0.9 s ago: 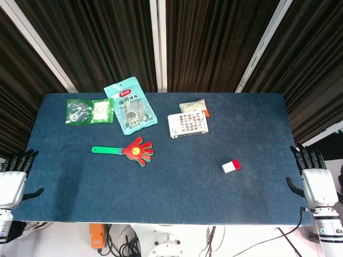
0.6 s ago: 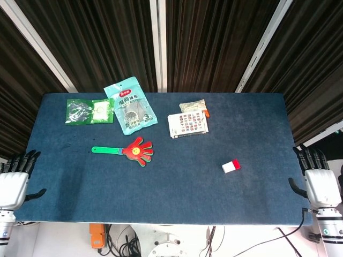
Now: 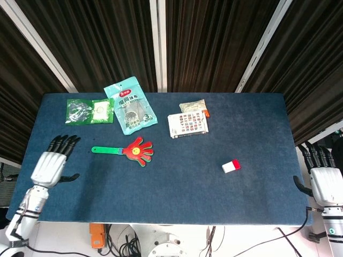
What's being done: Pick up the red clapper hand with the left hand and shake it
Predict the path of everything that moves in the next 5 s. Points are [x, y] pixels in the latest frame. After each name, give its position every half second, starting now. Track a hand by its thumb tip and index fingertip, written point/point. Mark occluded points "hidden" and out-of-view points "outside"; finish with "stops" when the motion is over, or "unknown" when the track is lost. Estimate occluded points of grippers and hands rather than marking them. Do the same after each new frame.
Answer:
red hand-shaped clapper with green handle: [126, 152] [126, 152] [126, 152] [126, 152] [126, 152] [127, 148] [127, 146] [123, 148] [120, 144] [119, 139] [105, 123]
left robot hand: [79, 175]/[80, 138] [109, 169]/[117, 137] [118, 163]/[124, 139] [116, 160]/[123, 143] [116, 158]/[122, 145] [116, 155]/[121, 143] [115, 152]/[118, 141] [112, 151]/[115, 141] [113, 151]/[113, 139] [113, 148]/[113, 137] [104, 139]/[105, 129]
right robot hand: [295, 176]/[299, 145] [301, 178]/[306, 147] [302, 177]/[308, 146] [307, 176]/[312, 146] stops

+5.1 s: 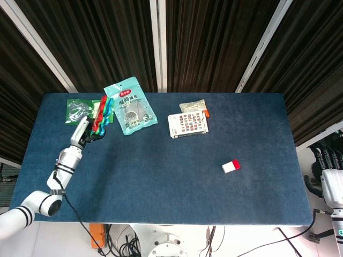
red hand-shaped clapper with green handle: [101, 119] [113, 140] [108, 121] [83, 114] [123, 156] [117, 132] [83, 107] [126, 165] [134, 160] [137, 151] [141, 156]
left robot hand: [102, 137]/[103, 127] [104, 145]/[107, 137] [104, 136]/[102, 125] [98, 133]/[99, 123] [109, 153]/[115, 145] [107, 139]/[108, 127] [94, 129]/[95, 118] [112, 161]/[118, 153] [120, 160]/[125, 151] [122, 156]/[126, 142] [120, 163]/[129, 130]

